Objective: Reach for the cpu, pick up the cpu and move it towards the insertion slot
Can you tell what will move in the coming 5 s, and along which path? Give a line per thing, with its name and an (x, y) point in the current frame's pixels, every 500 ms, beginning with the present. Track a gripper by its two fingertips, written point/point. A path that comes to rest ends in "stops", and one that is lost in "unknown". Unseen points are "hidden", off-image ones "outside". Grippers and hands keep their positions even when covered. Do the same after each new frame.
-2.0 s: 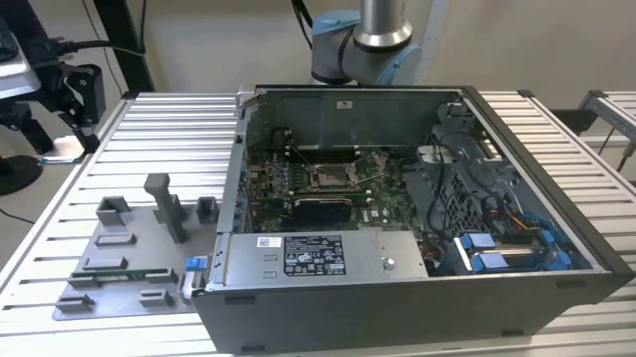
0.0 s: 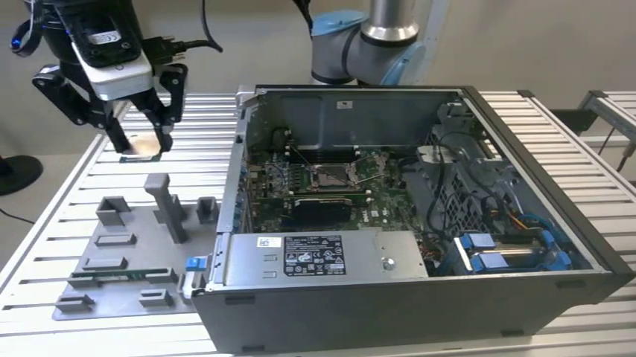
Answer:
square silver CPU chip: (143, 148) (165, 147) (185, 146) (203, 146) (218, 145) (234, 144) (254, 142) (275, 141) (293, 141) (309, 140) (325, 139)
gripper: (156, 147)/(156, 147) (175, 146)/(175, 146) (194, 146)/(194, 146) (211, 145)/(211, 145) (226, 144)/(226, 144) (245, 143)/(245, 143) (263, 143)/(263, 143) (281, 142)/(281, 142) (299, 141)/(299, 141) (315, 140)/(315, 140) (327, 139)/(327, 139)

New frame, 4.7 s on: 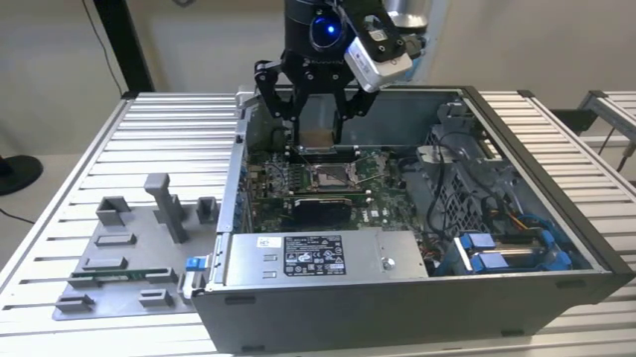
square silver CPU chip: (316, 140) (330, 139) (343, 138) (346, 137) (348, 135) (348, 134) (348, 134) (347, 130) (346, 125) (344, 119) (342, 112)
gripper: (320, 140)/(320, 140) (333, 139)/(333, 139) (348, 139)/(348, 139) (353, 139)/(353, 139) (353, 137)/(353, 137) (352, 135)/(352, 135) (352, 135)/(352, 135) (351, 133)/(351, 133) (350, 127)/(350, 127) (348, 121)/(348, 121) (346, 114)/(346, 114)

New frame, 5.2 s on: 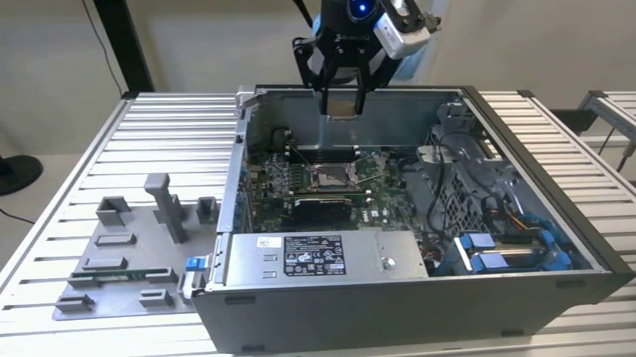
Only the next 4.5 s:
square silver CPU chip: (342, 109) (340, 104) (339, 100) (338, 97) stops
gripper: (345, 112)/(345, 112) (344, 107)/(344, 107) (342, 103)/(342, 103) (341, 100)/(341, 100) stops

